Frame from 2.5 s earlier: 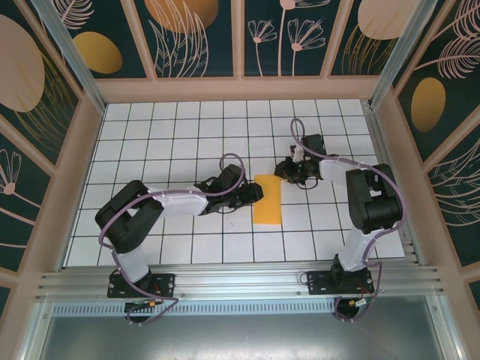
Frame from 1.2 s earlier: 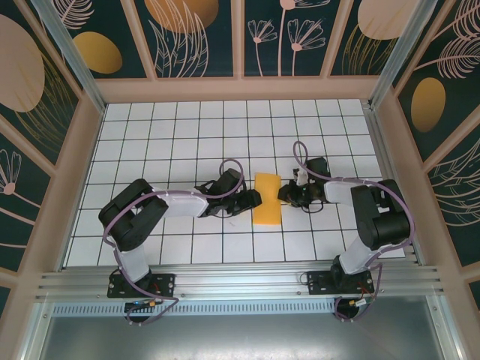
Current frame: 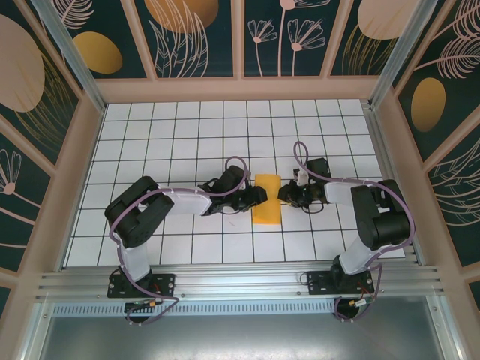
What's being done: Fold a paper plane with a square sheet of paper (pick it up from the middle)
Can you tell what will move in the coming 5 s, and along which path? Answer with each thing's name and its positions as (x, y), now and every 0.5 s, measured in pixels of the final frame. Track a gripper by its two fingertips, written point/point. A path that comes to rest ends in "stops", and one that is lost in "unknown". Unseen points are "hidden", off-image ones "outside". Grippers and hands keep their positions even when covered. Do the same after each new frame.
orange folded paper sheet: (268, 200) (268, 198) (263, 199) (259, 204) (256, 205) (256, 205) (259, 201) (257, 201) (257, 201) (257, 201) (251, 198)
robot's left gripper: (258, 203)/(266, 198) (262, 200)/(262, 200) (255, 203)/(255, 203) (249, 207)/(249, 207) (245, 209)/(245, 209) (245, 210)/(245, 210) (253, 203)/(253, 203) (253, 203)/(253, 203) (253, 202)/(254, 202) (231, 193)/(247, 187) (203, 197)/(217, 190)
robot's right gripper: (277, 197)/(281, 199) (278, 190)/(285, 193) (287, 179)/(297, 182) (293, 182)/(305, 187) (293, 184)/(302, 189) (258, 215)/(268, 212) (243, 228)/(256, 218) (246, 221)/(256, 215) (254, 216)/(255, 216) (254, 213)/(255, 213) (238, 211)/(239, 210)

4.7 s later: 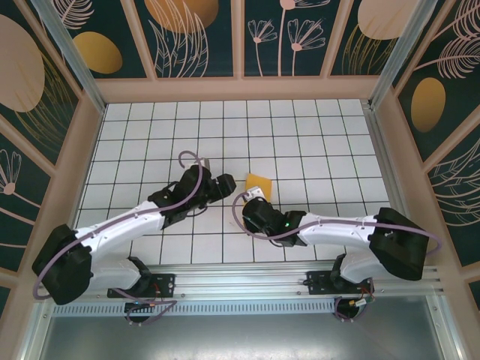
robot's left gripper: (216, 189)/(232, 182) (202, 200)/(214, 194) (214, 205)/(223, 200) (231, 208)/(234, 207) (236, 214)/(238, 213) (237, 219)/(239, 219) stops
robot's right gripper: (249, 212)/(250, 212) (236, 208)/(236, 208) (254, 205)/(254, 205) (249, 213)/(250, 213) (246, 210)/(246, 210) (248, 213)/(249, 213) (254, 212)/(255, 212) (259, 211)/(260, 211) stops

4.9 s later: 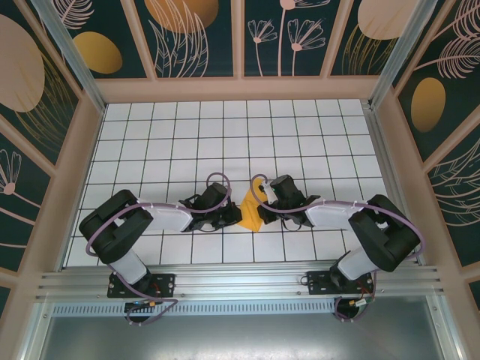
robot's left gripper: (239, 218)/(240, 217) (239, 218)/(240, 217) (239, 218)/(240, 217) (239, 218)/(240, 217) (239, 218)/(240, 217) (239, 218)/(240, 217) (239, 218)/(240, 218) (239, 218)/(240, 218) (239, 218)/(240, 218) (236, 217)/(242, 215) (248, 205)/(250, 205)

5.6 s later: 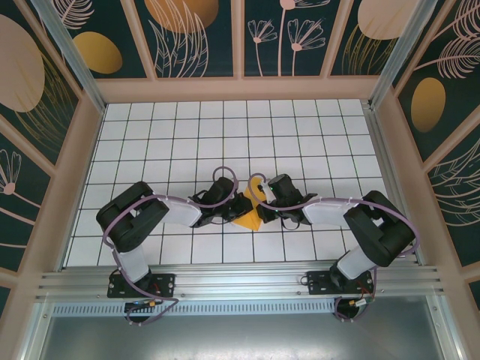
robot's left gripper: (251, 208)/(253, 207) (249, 210)/(251, 209) (252, 201)/(254, 200) (248, 203)/(250, 203) (248, 197)/(251, 196) (246, 201)/(249, 200) (248, 198)/(251, 197) (247, 207)/(249, 206) stops
robot's right gripper: (259, 210)/(261, 210) (259, 210)/(260, 210) (259, 210)/(260, 210) (259, 210)/(260, 209) (258, 210)/(260, 209) (258, 210)/(260, 209) (258, 210)/(260, 209) (258, 210)/(260, 209) (258, 204)/(266, 201) (251, 215)/(252, 215) (247, 219)/(248, 219)

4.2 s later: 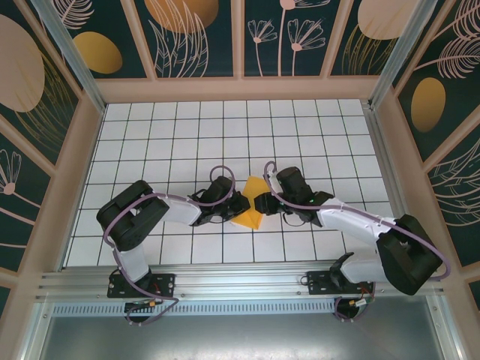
robot's right gripper: (255, 203)/(260, 202) (249, 220)/(250, 220) (250, 221)/(251, 221) (251, 221)/(253, 221) (251, 221)/(253, 221) (252, 228)/(254, 228) (249, 216)/(251, 216) (250, 222)/(252, 222) (249, 223)/(252, 223) (253, 226)/(255, 226) (255, 228)/(257, 228)

